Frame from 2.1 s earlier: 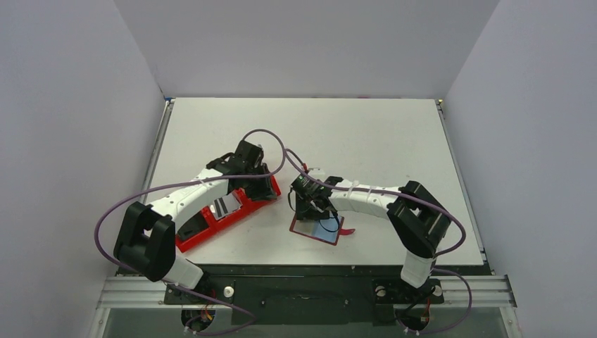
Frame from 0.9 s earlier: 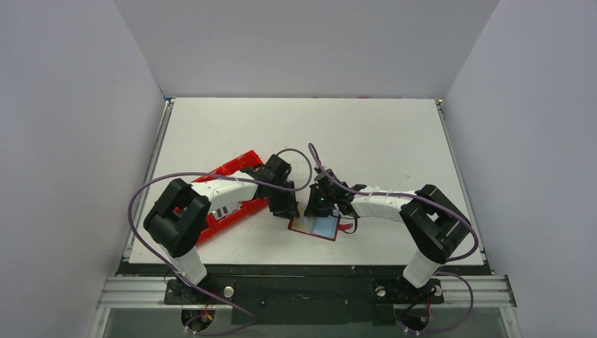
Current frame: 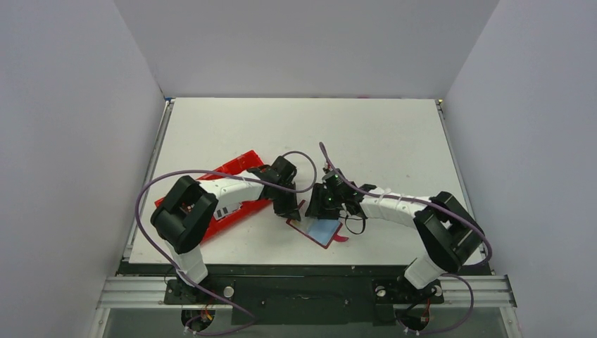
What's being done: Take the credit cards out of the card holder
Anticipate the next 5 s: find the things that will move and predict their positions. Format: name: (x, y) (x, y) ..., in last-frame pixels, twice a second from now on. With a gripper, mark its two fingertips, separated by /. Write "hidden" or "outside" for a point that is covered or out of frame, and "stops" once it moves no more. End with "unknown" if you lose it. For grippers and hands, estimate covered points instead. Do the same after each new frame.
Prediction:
robot's left gripper: (300, 219)/(300, 219) (311, 218)/(311, 218) (324, 229)/(327, 230) (332, 229)/(336, 229) (334, 220)/(345, 220) (304, 207)/(307, 206) (302, 220)/(302, 220) stops
robot's right gripper: (307, 214)/(316, 216) (334, 214)/(344, 216) (345, 232)/(354, 234) (346, 218)/(347, 218) (352, 203)/(360, 207) (326, 205)/(335, 207) (310, 213)/(315, 215) (313, 220)/(318, 222) (317, 220)/(320, 221) stops

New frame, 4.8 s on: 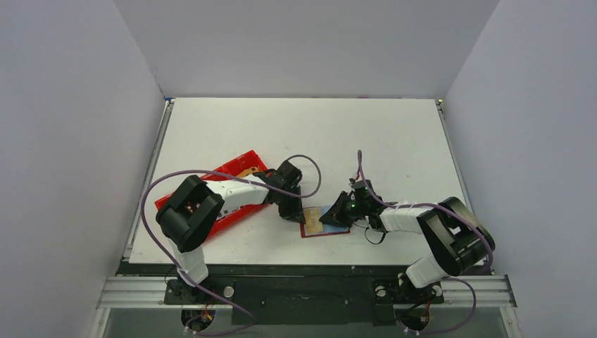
gold credit card: (313, 220) (317, 219) (324, 218) (328, 218) (333, 213) (328, 198) (324, 188) (322, 186) (307, 180) (270, 179) (248, 183)
robot's left gripper: (305, 222)/(305, 222) (305, 222)/(305, 222) (305, 222)/(305, 222) (305, 220)/(305, 220) (309, 205)/(316, 204) (312, 198)/(320, 192) (318, 192)/(324, 185) (324, 185)/(324, 185) (313, 185)/(313, 185) (270, 178)/(270, 178) (253, 178)/(253, 178)
robot's right gripper: (320, 220)/(320, 220) (324, 218)/(324, 218) (330, 217)/(330, 217) (335, 215)/(335, 215) (339, 210)/(339, 210) (336, 196)/(336, 196) (331, 184)/(331, 184) (330, 186)/(330, 186) (338, 181)/(346, 189) (347, 191)/(358, 199) (350, 194)/(361, 201)

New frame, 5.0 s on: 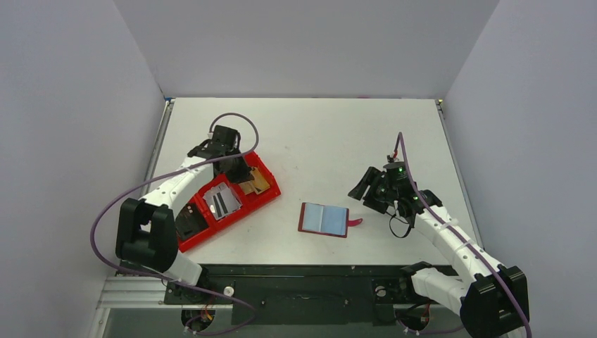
robot's left gripper: (253, 178)/(253, 178) (256, 177)/(258, 175) (245, 177)/(254, 171) (276, 196)/(287, 195) (292, 216)/(304, 217) (298, 219)/(310, 219) (303, 217)/(308, 217) (306, 217)/(306, 217) (313, 207)/(313, 207) (317, 204)/(318, 204) (317, 207)/(322, 207)
robot's right gripper: (350, 194)/(361, 201) (352, 195)/(364, 202) (350, 202)/(363, 208) (341, 216)/(354, 220) (348, 222)/(360, 226) (352, 219)/(358, 222) (353, 221)/(353, 221) (350, 218)/(350, 218) (343, 215)/(343, 215) (334, 211)/(334, 211) (333, 210)/(338, 212)

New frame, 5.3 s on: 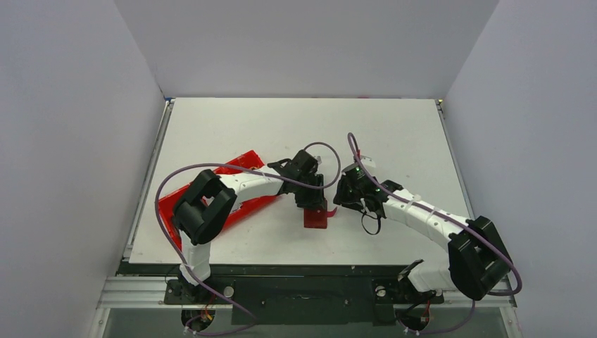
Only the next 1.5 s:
robot's left gripper: (318, 209)/(325, 208) (318, 203)/(326, 203) (298, 166)/(312, 165) (262, 159)/(279, 157)
robot's right gripper: (335, 200)/(341, 202) (336, 190)/(349, 195) (341, 173)/(356, 180) (343, 165)/(358, 172)

